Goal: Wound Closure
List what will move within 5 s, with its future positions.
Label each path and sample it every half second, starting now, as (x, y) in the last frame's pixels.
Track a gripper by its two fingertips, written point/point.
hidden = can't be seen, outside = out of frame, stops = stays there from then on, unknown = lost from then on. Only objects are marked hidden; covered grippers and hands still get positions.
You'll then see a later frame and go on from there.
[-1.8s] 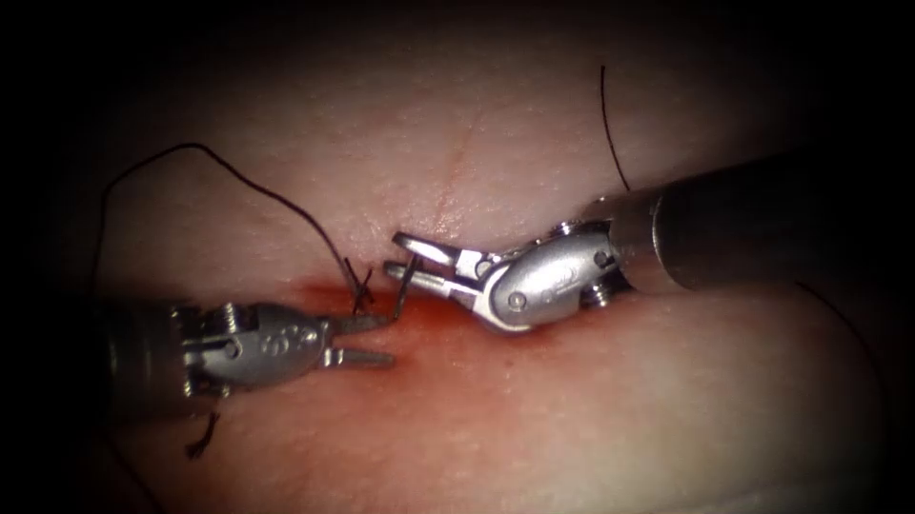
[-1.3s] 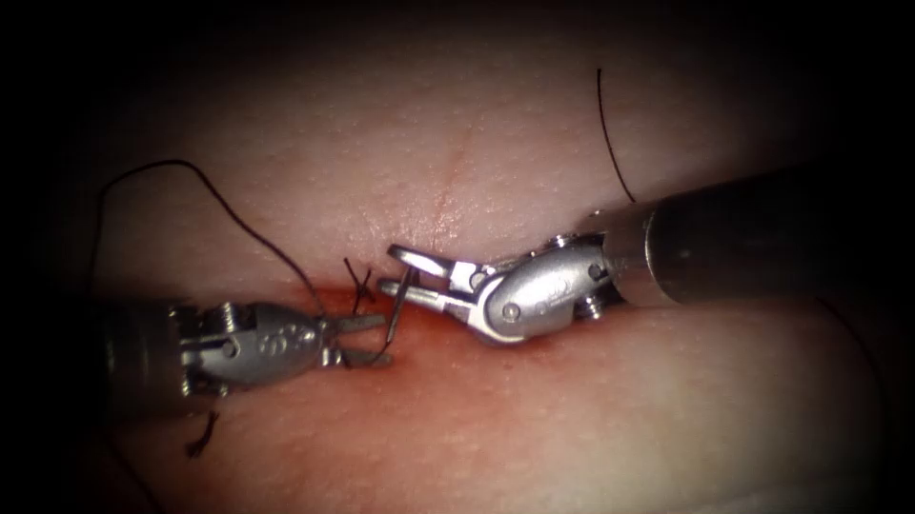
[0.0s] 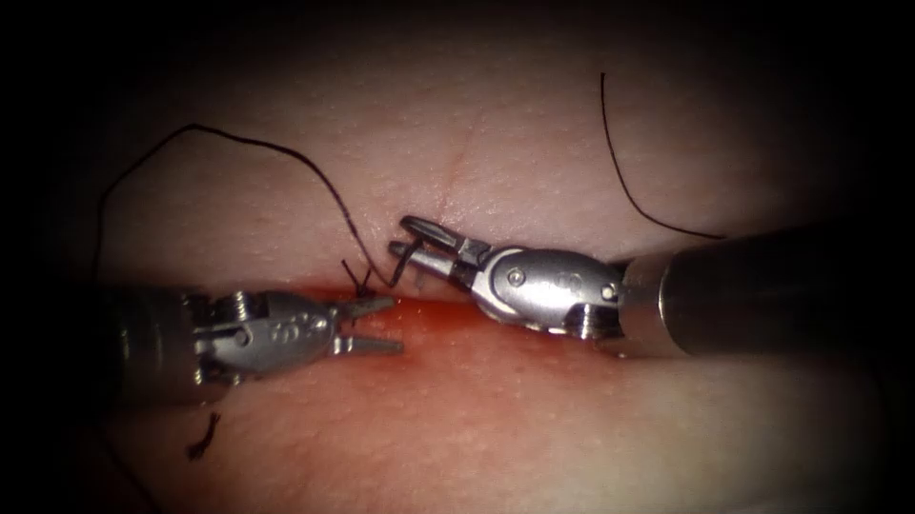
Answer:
curved suture needle: (407, 261) (405, 266) (400, 277) (398, 278) (393, 279) (397, 279) (404, 278) (406, 272) (397, 258) (399, 256) (401, 250)
black suture thread: (172, 200) (172, 202) (166, 215) (164, 216) (159, 221) (159, 222) (162, 222) (163, 219) (157, 212) (157, 211) (163, 203)
left gripper: (395, 301)/(403, 347) (395, 304)/(404, 349) (393, 305)/(405, 351) (393, 306)/(405, 351) (393, 306)/(405, 352) (391, 310)/(402, 357) (387, 315)/(399, 363) (385, 319)/(396, 366) (389, 317)/(398, 363) stops
right gripper: (402, 220)/(390, 247) (397, 226)/(386, 253) (395, 238)/(385, 262) (397, 240)/(388, 261) (397, 246)/(391, 266) (405, 245)/(394, 281) (413, 242)/(398, 300) (420, 241)/(402, 317) (412, 230)/(401, 313) (395, 207)/(388, 290) (382, 204)/(378, 263)

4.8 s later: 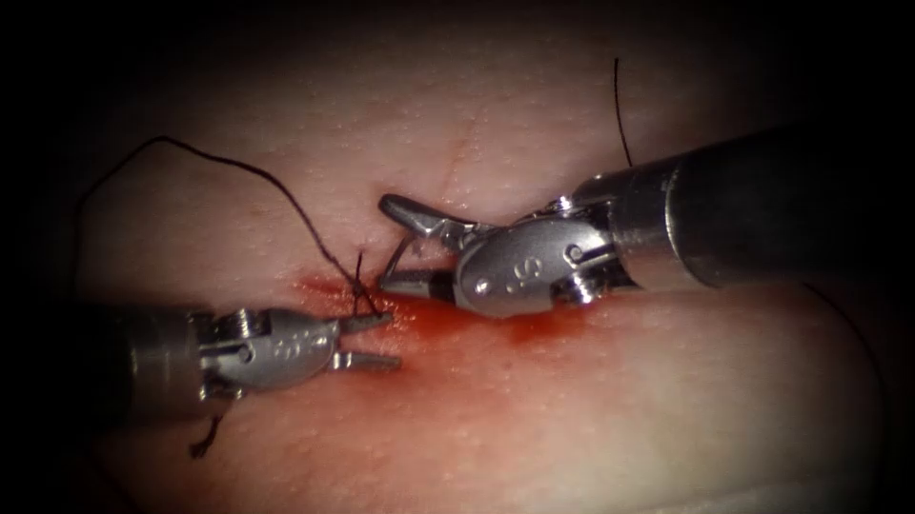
curved suture needle: (400, 254) (402, 243) (427, 216) (423, 204) (411, 223) (405, 248) (405, 268) (408, 278) (411, 279) (412, 275) (413, 271)
black suture thread: (157, 211) (172, 191) (222, 149) (235, 131) (231, 142) (230, 156) (227, 162) (227, 161) (229, 163) stops
left gripper: (392, 317)/(400, 363) (397, 317)/(406, 364) (424, 313)/(433, 358) (415, 327)/(422, 369) (403, 327)/(411, 368) (394, 326)/(402, 367) (387, 326)/(394, 368) (390, 316)/(389, 361) (402, 312)/(399, 353) (418, 317)/(415, 348) (433, 321)/(432, 344)
right gripper: (382, 201)/(379, 283) (382, 208)/(377, 233) (410, 181)/(404, 206) (404, 155)/(397, 175) (386, 172)/(378, 188) (377, 198)/(371, 208) (382, 188)/(366, 211) (420, 158)/(398, 190) (449, 153)/(430, 183) (457, 161)/(443, 186) (466, 168)/(455, 188)

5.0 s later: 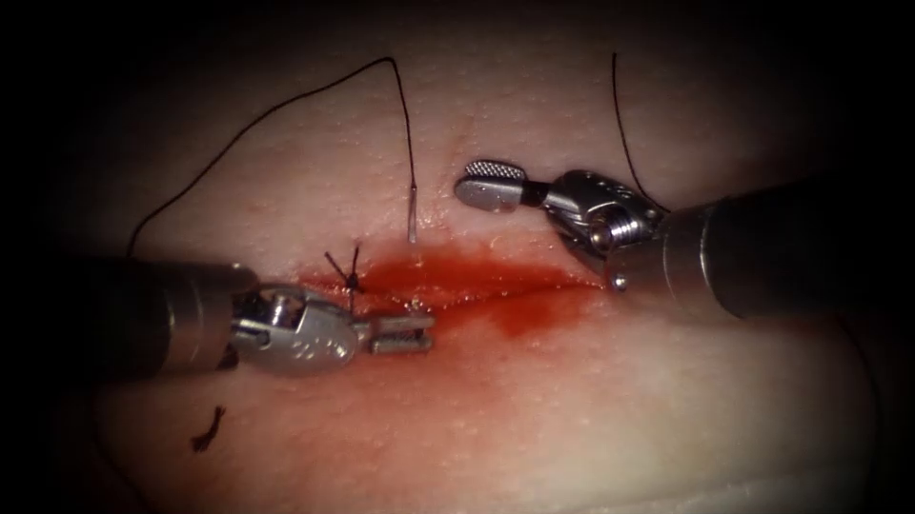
curved suture needle: (413, 271) (414, 275) (407, 316) (394, 327) (379, 204) (357, 83) (365, 117) (405, 186) (416, 200) (429, 211) (432, 217)
black suture thread: (232, 170) (235, 184) (238, 195) (248, 205) (296, 185) (307, 201) (307, 207) (307, 208) (312, 208) stops
left gripper: (433, 321)/(432, 344) (411, 314)/(409, 340) (405, 339)/(400, 362) (383, 337)/(377, 362) (361, 234)/(354, 267) (338, 105)/(339, 139) (357, 161)/(359, 191) (410, 243)/(412, 270) (425, 266)/(427, 290) (436, 283)/(436, 304) (442, 289)/(442, 312)
right gripper: (466, 168)/(455, 188) (477, 156)/(457, 200) (491, 160)/(474, 195) (486, 167)/(469, 203) (484, 169)/(468, 206) (483, 172)/(466, 213) (486, 168)/(465, 228) (479, 170)/(457, 208) (459, 178)/(440, 210) (432, 186)/(416, 216) (405, 185)/(390, 208)

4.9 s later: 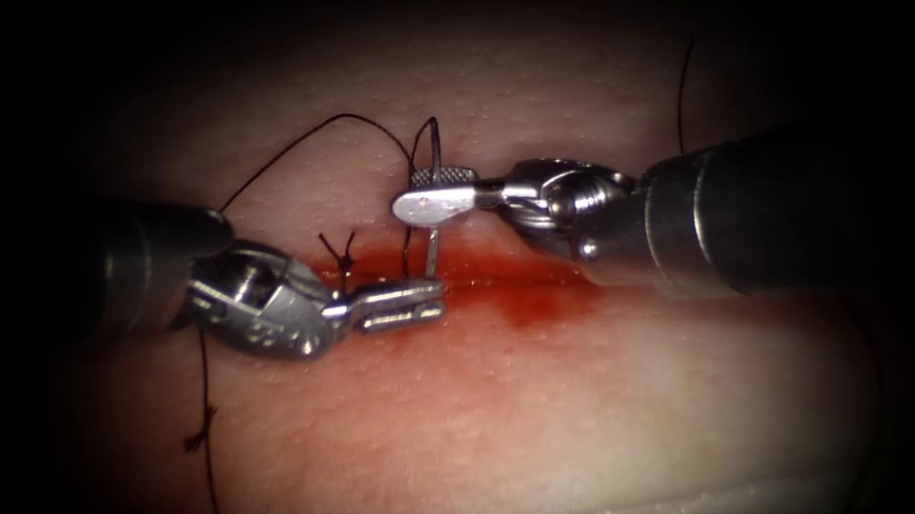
curved suture needle: (435, 216) (424, 225) (445, 223) (464, 220) (468, 220) (461, 242) (443, 249) (416, 234) (400, 239) (393, 241) (402, 236)
black suture thread: (317, 210) (315, 211) (318, 210) (322, 208) (323, 208) (317, 211) (305, 211) (290, 209) (277, 210) (280, 208) (290, 212)
left gripper: (443, 287)/(443, 310) (437, 295)/(437, 319) (414, 272)/(415, 296) (394, 260)/(396, 280) (395, 287)/(393, 298) (403, 277)/(398, 286) (392, 268)/(385, 282) (387, 268)/(374, 294) (382, 266)/(365, 297) (383, 247)/(370, 298) (378, 247)/(372, 311)
right gripper: (410, 180)/(393, 207) (384, 204)/(376, 214) (404, 198)/(398, 206) (424, 189)/(418, 196) (429, 181)/(421, 191) (423, 196)/(415, 209) (407, 188)/(399, 207) (388, 160)/(379, 184) (380, 169)/(367, 193) (371, 182)/(358, 208) (379, 180)/(367, 204)

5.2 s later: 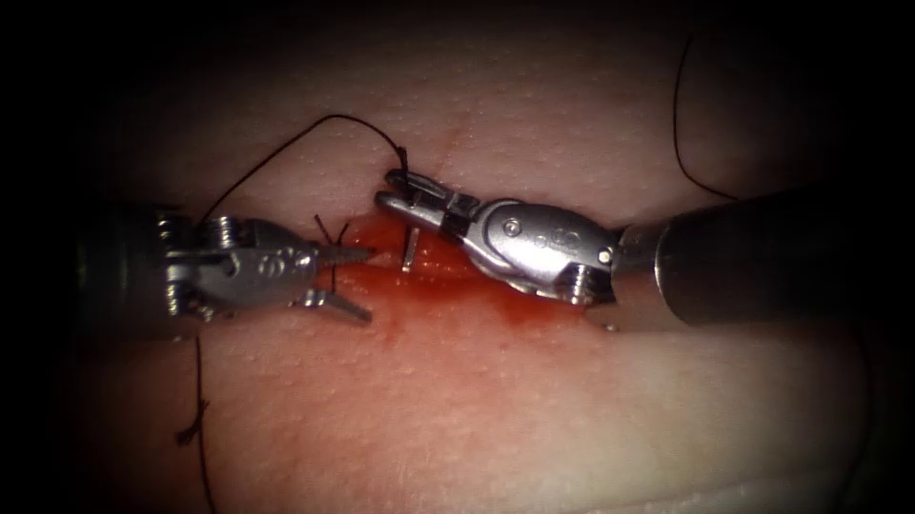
curved suture needle: (410, 233) (410, 225) (411, 221) (409, 226) (402, 238) (399, 248) (379, 284) (379, 274) (402, 240) (407, 242) (411, 265)
left gripper: (375, 254)/(370, 318) (393, 332)/(393, 387) (401, 365)/(402, 414) (402, 363)/(402, 411) (397, 368)/(397, 415) (397, 372)/(397, 419) (392, 370)/(392, 414) (372, 364)/(375, 410) (356, 276)/(353, 328) (399, 276)/(394, 338) (416, 295)/(410, 338)
right gripper: (386, 176)/(376, 198) (382, 165)/(373, 185) (380, 161)/(373, 177) (377, 169)/(370, 181) (367, 188)/(360, 199) (365, 204)/(357, 213) (346, 263)/(339, 271) (353, 248)/(336, 276) (495, 200)/(490, 226) (502, 209)/(498, 237) (500, 219)/(494, 247)

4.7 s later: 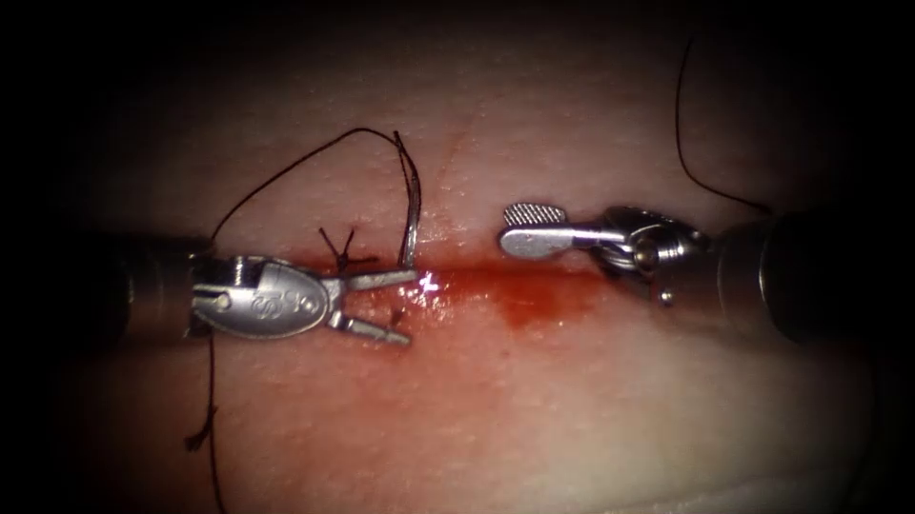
curved suture needle: (409, 243) (412, 280) (394, 276) (376, 271) (366, 252) (360, 208) hidden hidden (232, 74) (229, 97) (254, 184)
black suture thread: (309, 218) (305, 223) (294, 226) (284, 230) (286, 229) (292, 224) (295, 228) (293, 232) (289, 230) (287, 228) (306, 243)
left gripper: (416, 276)/(410, 341) (416, 308)/(410, 336) (406, 281)/(400, 302) (396, 253)/(390, 268) (375, 247)/(369, 268) (347, 227)/(342, 260) (305, 33)/(308, 43) (286, 0)/(293, 17) (243, 67)/(250, 94) (220, 126)/(225, 160) (249, 224)/(253, 259)
right gripper: (505, 213)/(500, 241) (496, 223)/(490, 251) (464, 256)/(459, 306) (432, 288)/(427, 361) (424, 291)/(417, 361) (423, 293)/(415, 363) (417, 294)/(410, 364) (410, 300)/(402, 371) (401, 295)/(392, 365) (388, 279)/(374, 348) (380, 319)/(369, 354)

